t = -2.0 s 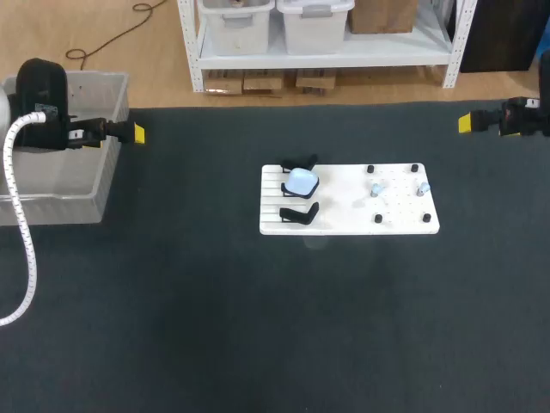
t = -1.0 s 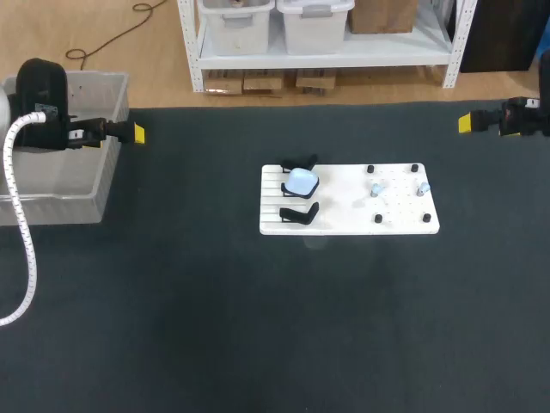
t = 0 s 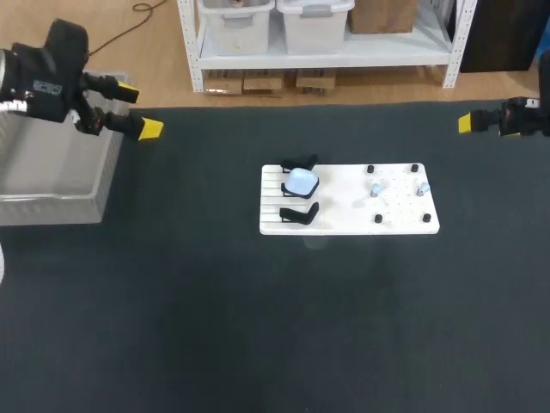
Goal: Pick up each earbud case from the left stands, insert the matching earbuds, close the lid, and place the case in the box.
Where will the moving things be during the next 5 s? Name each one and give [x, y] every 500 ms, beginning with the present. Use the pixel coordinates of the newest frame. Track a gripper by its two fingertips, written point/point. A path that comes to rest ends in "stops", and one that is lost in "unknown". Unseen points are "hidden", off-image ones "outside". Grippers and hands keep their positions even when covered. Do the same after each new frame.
robot's left gripper: [136, 98]/[157, 127] [170, 115]/[176, 154] [200, 137]/[200, 179] [221, 141]/[216, 179] [232, 145]/[225, 181] [246, 149]/[242, 183] [259, 154]/[254, 187] [269, 162]/[264, 195] [279, 168]/[276, 196] [284, 166]/[284, 193] [290, 172]/[289, 192]

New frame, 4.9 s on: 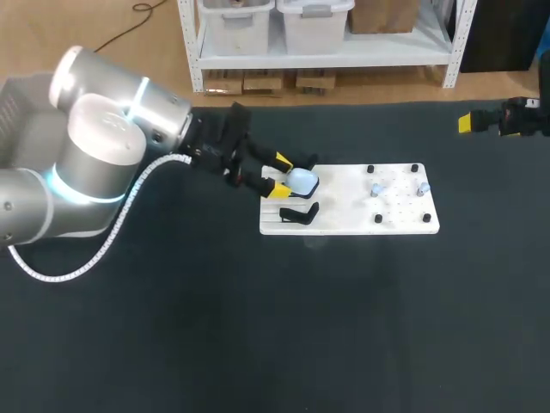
light blue earbud case: [302, 182] [302, 182] [302, 182] [301, 176] [296, 164] [274, 132] [266, 126] [262, 130] [261, 133] [261, 136] [271, 138]
robot's left gripper: [289, 169]/[288, 192] [293, 173]/[293, 191] [296, 177]/[296, 193] [298, 177]/[298, 190] [296, 164]/[295, 172] [273, 133]/[272, 142] [265, 129]/[264, 137] [262, 131]/[262, 139] [262, 131]/[262, 139] [260, 137]/[260, 146] [269, 137]/[268, 146]
robot's right gripper: [462, 128]/[500, 131] [462, 128]/[500, 131] [462, 128]/[500, 131] [462, 128]/[500, 131] [462, 128]/[500, 131] [462, 128]/[500, 131] [462, 128]/[500, 131] [462, 128]/[500, 131] [462, 128]/[500, 131] [444, 133]/[481, 132] [427, 141]/[465, 138]

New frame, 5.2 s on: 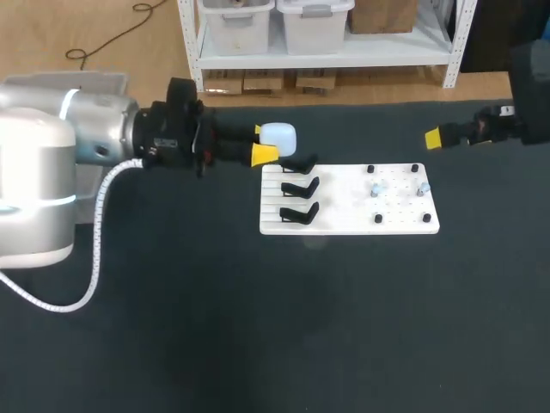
light blue earbud case: [278, 139] [297, 146] [298, 158] [297, 163] [295, 167] stops
robot's left gripper: [278, 141]/[277, 150] [296, 147]/[295, 157] [299, 159]/[299, 169] [295, 164]/[295, 174] [294, 168]/[293, 178] stops
robot's right gripper: [430, 143]/[468, 139] [432, 147]/[472, 144] [431, 150]/[471, 146] [427, 155]/[468, 151] [428, 161]/[470, 158] [422, 172]/[464, 168] [393, 182]/[439, 177] [349, 192]/[397, 185] [318, 187]/[366, 178] [303, 184]/[350, 176] [299, 180]/[345, 173]

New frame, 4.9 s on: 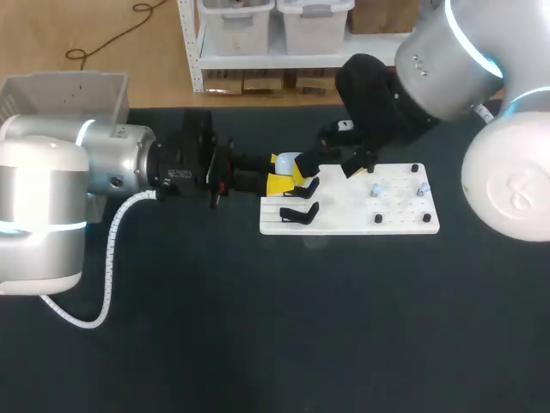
robot's right gripper: [300, 181]/[345, 173] [300, 176]/[345, 170] [302, 163]/[347, 157] [339, 150]/[386, 136] [385, 165]/[434, 144] [409, 181]/[456, 155] [414, 184]/[457, 159] [419, 186]/[443, 173] [422, 193]/[439, 181] stops

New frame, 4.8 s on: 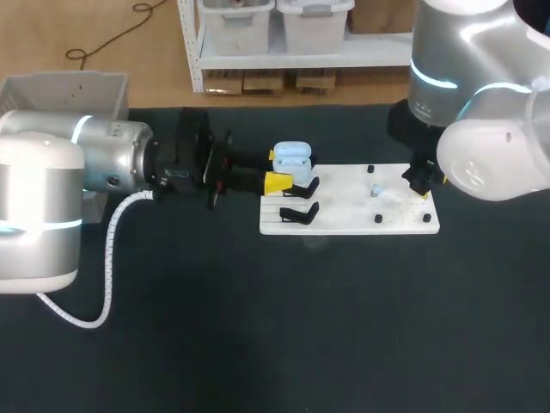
light blue earbud: hidden hidden hidden [424, 188] [423, 181] [420, 172] [409, 162] [384, 154] [345, 147] [329, 139] [324, 142]
robot's right gripper: [424, 195]/[438, 183] [424, 196]/[436, 185] [423, 194]/[431, 186] [425, 193]/[431, 187] [425, 186]/[433, 181] [413, 178]/[424, 176] [394, 161]/[406, 158] [389, 158]/[401, 156] [340, 150]/[352, 150] [325, 143]/[338, 144] [319, 146]/[331, 148]

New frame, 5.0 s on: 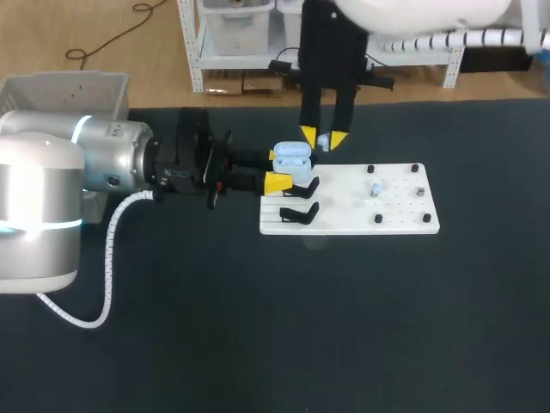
light blue earbud: [324, 142] [302, 145] [297, 146] [291, 151] [288, 153] [292, 154] [295, 156] [297, 158] stops
robot's right gripper: [319, 146]/[331, 148] [300, 149]/[312, 151] [295, 150]/[306, 153] [290, 157]/[301, 160] [288, 156]/[299, 158] [294, 157]/[305, 159] [294, 159]/[305, 162] [279, 153]/[309, 161] [304, 132]/[333, 139] [358, 130]/[394, 134] [390, 132]/[419, 140]

